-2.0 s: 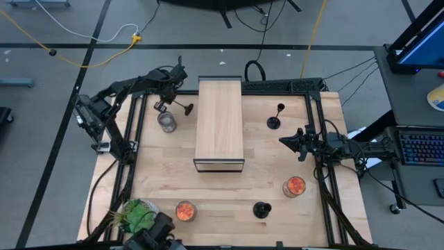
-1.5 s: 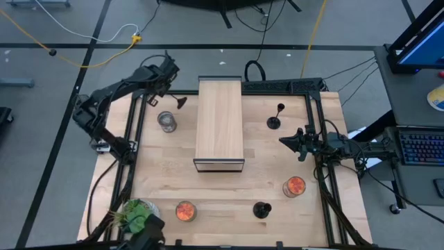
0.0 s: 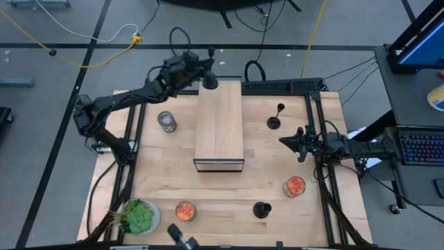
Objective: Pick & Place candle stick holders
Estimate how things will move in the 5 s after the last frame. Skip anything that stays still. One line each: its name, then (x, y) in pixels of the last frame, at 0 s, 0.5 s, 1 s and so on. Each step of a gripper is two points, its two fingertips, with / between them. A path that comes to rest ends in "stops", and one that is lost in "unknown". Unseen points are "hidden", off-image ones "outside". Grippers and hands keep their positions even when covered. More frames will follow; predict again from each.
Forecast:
black candlestick holder: (210, 70) (211, 73) (211, 75) (210, 79) stops
robot's left gripper: (214, 59)/(214, 59) (218, 64)/(219, 65) (214, 66)/(215, 66) (214, 70)/(216, 71) (212, 71)/(216, 73) (207, 67)/(215, 71) (207, 66)/(215, 72) (204, 63)/(212, 69) (194, 57)/(203, 64) (176, 71)/(183, 77) (169, 85)/(176, 91)
robot's right gripper: (279, 139)/(279, 139) (279, 139)/(279, 139) (279, 139)/(279, 139) (279, 139)/(279, 139) (279, 139)/(279, 139) (279, 139)/(279, 139) (279, 139)/(279, 139) (279, 139)/(279, 139) (279, 139)/(279, 139) (281, 132)/(281, 132) (287, 126)/(287, 126)

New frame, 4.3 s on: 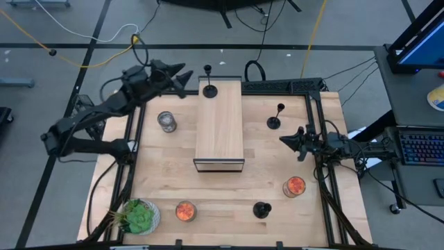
robot's left gripper: (184, 64)/(192, 71) (168, 82)/(175, 87) (174, 100)/(178, 107) (173, 115)/(175, 123) (173, 122)/(176, 129) (171, 123)/(173, 131) stops
robot's right gripper: (279, 138)/(279, 138) (286, 126)/(286, 126) (287, 125)/(287, 125) (288, 117)/(288, 117) (282, 109)/(282, 109) (289, 102)/(289, 102) (286, 100)/(289, 98) (285, 102)/(290, 99) (283, 103)/(289, 101) (281, 105)/(287, 102) (280, 107)/(285, 104)

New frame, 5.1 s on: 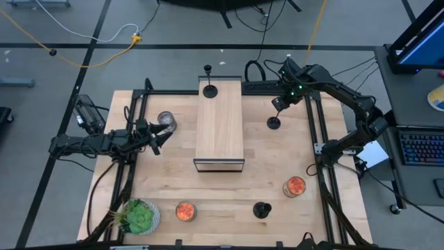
black candlestick holder: (275, 117) (275, 117) (275, 117) (277, 114) (279, 111) (280, 106) (274, 92) (261, 87) (250, 84) (242, 83) (238, 83)
robot's right gripper: (280, 107)/(285, 105) (282, 111)/(285, 109) (283, 110)/(283, 110) (284, 112)/(285, 112) (289, 109)/(290, 109) (289, 102)/(289, 102) (285, 89)/(285, 89) (269, 81)/(270, 80) (261, 80)/(261, 80) (252, 77)/(252, 77) (248, 79)/(248, 79)

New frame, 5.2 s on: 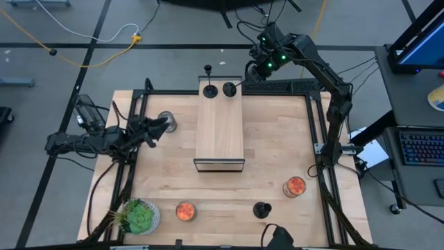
black candlestick holder: (238, 84) (238, 84) (239, 83) (238, 85) (237, 86) (235, 88) (235, 88) (235, 87) (234, 87) (230, 86) (228, 85)
robot's left gripper: (168, 118)/(170, 124) (181, 116)/(186, 124) (186, 118)/(192, 126) stops
robot's right gripper: (248, 79)/(249, 79) (248, 79)/(249, 79) (250, 78)/(250, 78) (250, 80)/(251, 79) (248, 79)/(249, 79) (245, 82)/(246, 82) (246, 82)/(246, 81) (246, 81)/(246, 81) (242, 80)/(244, 79) (237, 74)/(239, 72) (234, 68)/(235, 66)

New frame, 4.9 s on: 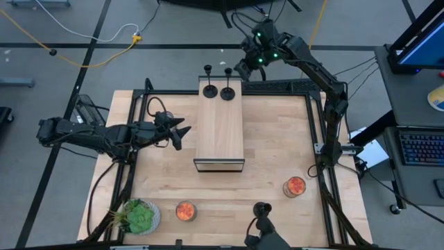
robot's left gripper: (185, 119)/(191, 126) (184, 118)/(190, 126) (179, 119)/(185, 127) (174, 126)/(178, 135) (172, 134)/(173, 143) (172, 136)/(173, 145) (173, 141)/(172, 151) stops
robot's right gripper: (234, 69)/(236, 67) (246, 83)/(247, 81) (255, 92)/(255, 92) (265, 118)/(265, 118) (270, 149)/(270, 149) (274, 182)/(274, 182) (276, 197)/(276, 197) (270, 206)/(270, 206) (272, 207)/(272, 207) (274, 206)/(272, 201) (270, 208)/(269, 201)

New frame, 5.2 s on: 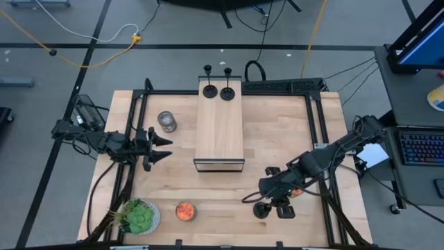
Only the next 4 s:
black candlestick holder: (262, 210) (262, 210) (261, 210) (261, 209) (260, 209) (257, 207) (256, 202) (271, 182) (270, 159)
robot's right gripper: (269, 207)/(267, 200) (268, 207)/(267, 201) (269, 207)/(268, 200) (267, 204)/(267, 203) (265, 202)/(265, 202) (263, 201)/(263, 201) (263, 201)/(263, 201) (281, 183)/(281, 183) (279, 158)/(279, 158)

